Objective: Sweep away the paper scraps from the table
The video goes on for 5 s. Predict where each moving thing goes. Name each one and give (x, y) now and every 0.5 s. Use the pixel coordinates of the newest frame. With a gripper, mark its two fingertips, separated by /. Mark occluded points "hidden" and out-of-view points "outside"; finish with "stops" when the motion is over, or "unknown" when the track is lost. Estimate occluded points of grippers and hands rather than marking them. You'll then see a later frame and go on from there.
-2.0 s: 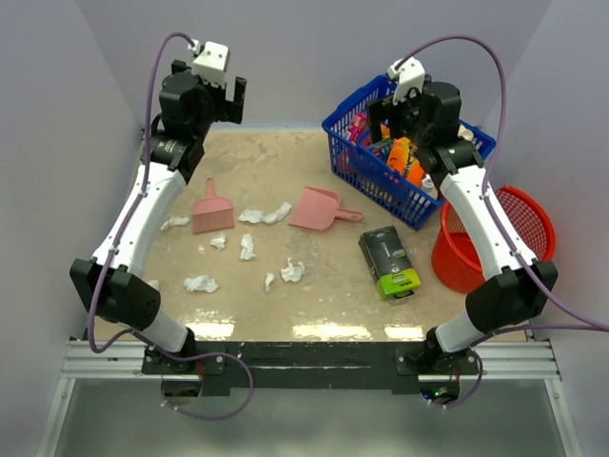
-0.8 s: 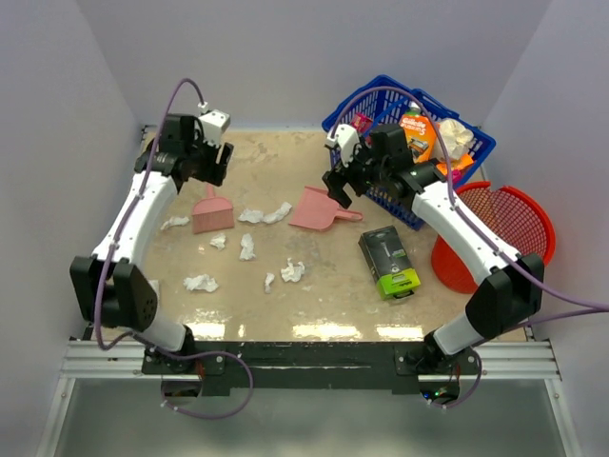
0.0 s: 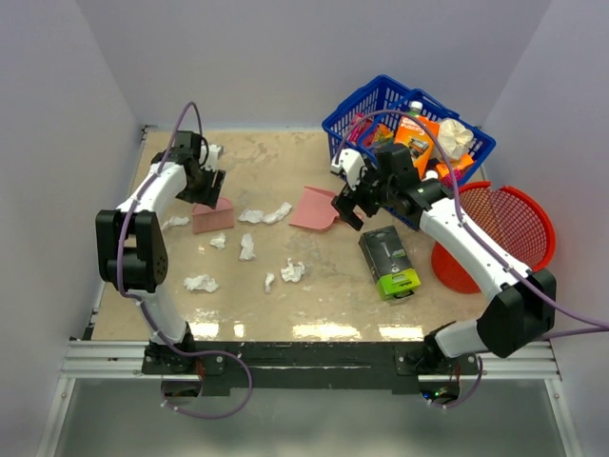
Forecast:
pink hand brush: (212, 209) (212, 209) (212, 209) (213, 206) (218, 190) (230, 168) (259, 139) (270, 146) (284, 170) (290, 188) (288, 185)
robot's left gripper: (194, 201)/(215, 207) (192, 213)/(213, 218) (196, 219)/(210, 222) (201, 223)/(204, 224) (201, 211)/(201, 211) (214, 172)/(214, 172) (245, 144)/(245, 144) (252, 151)/(253, 151) (236, 150)/(247, 164) (269, 178)/(270, 193) (273, 176)/(274, 188)
robot's right gripper: (340, 218)/(358, 189) (339, 221)/(356, 192) (338, 223)/(354, 194) (334, 225)/(350, 197) (323, 214)/(340, 189) (299, 180)/(320, 162) (273, 162)/(290, 155) (266, 159)/(269, 157) (291, 189)/(292, 187) (299, 203)/(299, 201) (295, 202)/(295, 199)

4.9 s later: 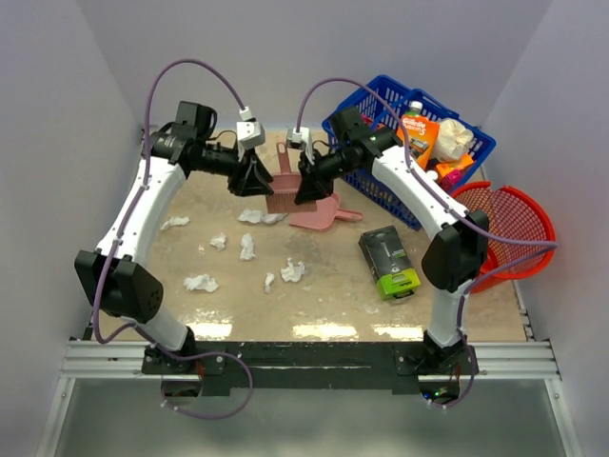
pink hand brush: (288, 186) (285, 183) (289, 193) (288, 168) (291, 162) (304, 190) (301, 205) (298, 199) (296, 198) (294, 196) (280, 192)
robot's left gripper: (272, 179)/(274, 190) (269, 163)/(270, 182) (283, 187)/(283, 190) (284, 163)/(285, 164) (277, 155)/(280, 162) (258, 164)/(263, 183) (260, 172)/(264, 189) (265, 181)/(266, 192) (269, 182)/(270, 189) (272, 185)/(272, 187) (268, 191)/(269, 193)
robot's right gripper: (295, 202)/(295, 200) (292, 202)/(292, 200) (290, 198)/(293, 184) (308, 176)/(314, 170) (298, 174)/(298, 174) (323, 198)/(323, 198) (319, 212)/(319, 211) (316, 205)/(316, 204) (313, 204)/(313, 203) (312, 203)/(312, 202) (311, 207)/(315, 189)

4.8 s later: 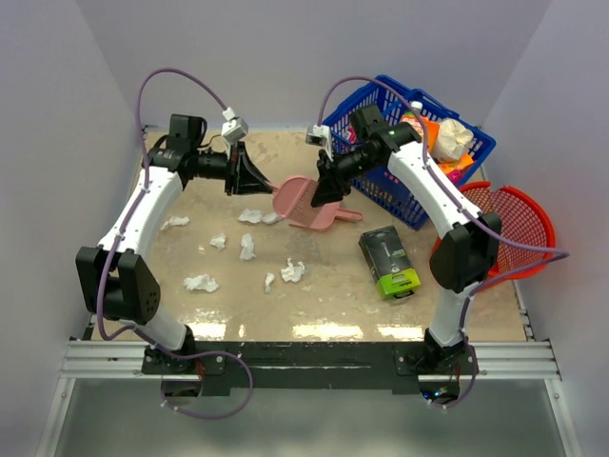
pink hand brush: (294, 196) (250, 183) (215, 171) (198, 162) (189, 161) (183, 160) (181, 159) (184, 160) (187, 156) stops
pink dustpan: (321, 209) (321, 209) (321, 209) (321, 209) (320, 210) (318, 214) (322, 215) (334, 229) (343, 258) (328, 263) (314, 265)
round crumpled paper scrap: (292, 271) (292, 271) (292, 271) (292, 271) (292, 271) (292, 271) (292, 271) (292, 271) (292, 271) (292, 271) (280, 267)
robot's left gripper: (273, 187)/(273, 188) (240, 200)/(241, 201) (207, 168)/(209, 169) (190, 164)/(192, 165) (178, 163)/(180, 164) (172, 164)/(175, 165) (171, 163)/(173, 163) (172, 163)/(174, 164) (174, 157)/(177, 157) stops
robot's right gripper: (311, 205)/(312, 200) (327, 203)/(341, 182) (323, 216)/(331, 193) (337, 218)/(344, 196) (345, 223)/(348, 211) (343, 224)/(345, 217) (344, 216)/(348, 209) (366, 242)/(369, 235) (375, 258)/(376, 249) (361, 269)/(361, 260) (339, 280)/(344, 256)

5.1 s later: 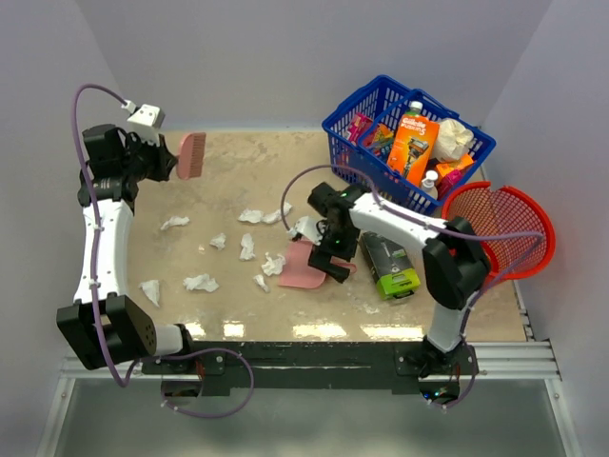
pink hand brush: (187, 156) (187, 156) (187, 159) (189, 162) (195, 167) (205, 173) (214, 197) (237, 236) (254, 241) (257, 219) (226, 206)
pink dustpan: (311, 265) (311, 264) (311, 264) (311, 264) (315, 261) (321, 256) (321, 255) (324, 260) (328, 262) (330, 262) (324, 273)
round crumpled paper scrap: (273, 265) (273, 265) (273, 265) (273, 265) (273, 265) (273, 265) (273, 265) (273, 265) (274, 255) (275, 237) (276, 231)
robot's left gripper: (174, 158)/(176, 159) (175, 158)/(177, 158) (176, 161)/(178, 162) (176, 163)/(178, 164) (177, 166)/(180, 167) (187, 167)/(189, 168) (195, 181)/(196, 182) (225, 223)/(226, 224) (243, 240)/(244, 241) (244, 205)/(245, 206) (217, 198)/(219, 199)
robot's right gripper: (340, 281)/(348, 253) (353, 283)/(351, 255) (345, 280)/(344, 255) (343, 279)/(343, 261) (347, 278)/(347, 269) (352, 269)/(353, 261) (358, 263)/(360, 255) (362, 273)/(364, 264) (369, 278)/(370, 270) (370, 277)/(372, 268) (364, 277)/(365, 268)

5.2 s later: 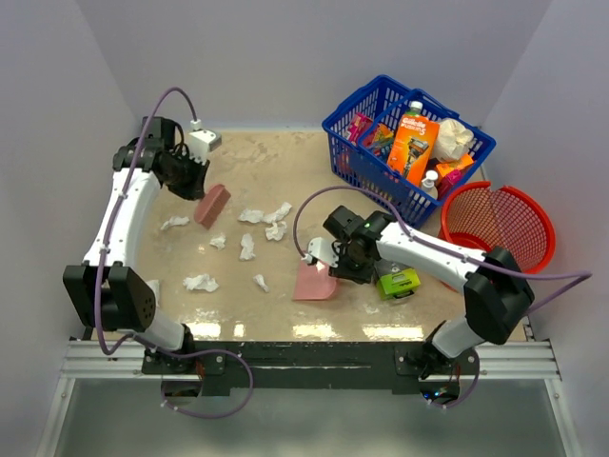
pink hand brush: (209, 203) (200, 224) (242, 242) (249, 252) (238, 259) (256, 270) (264, 256) (249, 231) (271, 248) (288, 229) (269, 197)
pink dustpan: (321, 279) (310, 282) (303, 277) (304, 275) (315, 279) (318, 281) (314, 280) (315, 277) (314, 276) (316, 269) (317, 267)
thin twisted paper scrap: (261, 283) (261, 283) (264, 286) (267, 290) (266, 290) (271, 290) (283, 274) (279, 270) (279, 269) (289, 272) (291, 271)
oblong crumpled paper scrap: (247, 248) (247, 248) (271, 262) (301, 279) (311, 283) (313, 286) (310, 285) (310, 282) (309, 280) (312, 275) (312, 272)
small crumpled paper scrap: (218, 242) (218, 242) (257, 265) (278, 281) (278, 282) (278, 282) (295, 267) (293, 262) (293, 262) (306, 263) (308, 263)
robot's left gripper: (201, 195)/(203, 196) (196, 213)/(197, 214) (243, 234)/(245, 235) (230, 224)/(232, 225) (227, 244)/(228, 246) (246, 259)/(246, 261) (254, 240)/(255, 241) (238, 217)/(239, 219) (268, 237)/(269, 238) (285, 215)/(286, 217) (262, 188)/(263, 189)
robot's right gripper: (359, 282)/(360, 273) (349, 285)/(349, 276) (339, 283)/(341, 274) (343, 283)/(345, 274) (358, 289)/(359, 280) (359, 290)/(360, 281) (355, 288)/(356, 279) (357, 287)/(359, 278) stops

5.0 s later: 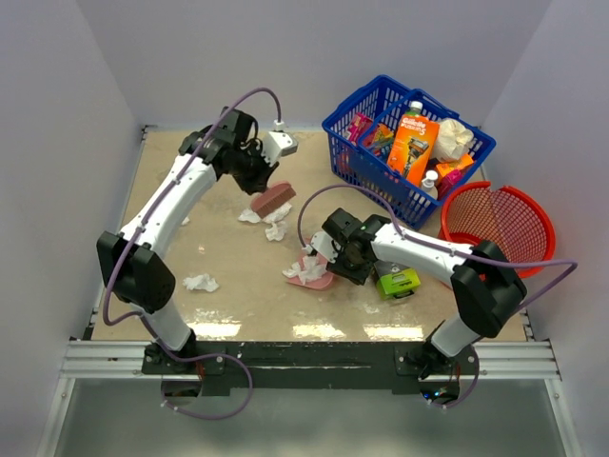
pink hand brush: (269, 196) (264, 211) (281, 230) (290, 231) (274, 220) (242, 198) (238, 186) (245, 182) (253, 180) (260, 177) (266, 180)
pink dustpan: (317, 267) (315, 267) (313, 266) (311, 264) (309, 262) (307, 259) (304, 245) (302, 229) (325, 191) (357, 146) (413, 113)
round crumpled paper scrap: (276, 231) (278, 235) (290, 248) (306, 259) (303, 258) (301, 255) (296, 241) (294, 222) (317, 187) (350, 148) (404, 116)
thin twisted paper scrap: (291, 271) (290, 271) (291, 270) (299, 266) (298, 262) (296, 259) (291, 245) (289, 230) (312, 196) (343, 156) (397, 122)
oblong crumpled paper scrap: (312, 272) (311, 272) (310, 273) (311, 275) (309, 273) (307, 271) (303, 258) (300, 245) (324, 209) (356, 164) (410, 130)
small crumpled paper scrap: (308, 263) (308, 263) (309, 263) (312, 265) (311, 263) (310, 260) (306, 248) (305, 233) (328, 198) (360, 155) (415, 121)
robot's left gripper: (264, 188)/(265, 189) (261, 202)/(262, 204) (280, 222)/(281, 224) (278, 213)/(278, 214) (261, 206)/(262, 207) (233, 185)/(235, 187) (230, 183)/(232, 184) (238, 175)/(240, 176) (243, 169)/(244, 170) (248, 167)/(250, 168) (254, 171)/(256, 172)
robot's right gripper: (356, 283)/(359, 274) (355, 284)/(358, 275) (352, 283)/(355, 274) (351, 281)/(354, 273) (348, 278)/(351, 270) (345, 277)/(349, 269) (341, 272)/(344, 264) (337, 254)/(341, 245) (348, 233)/(353, 224) (378, 192)/(386, 185) (429, 165)/(439, 161)

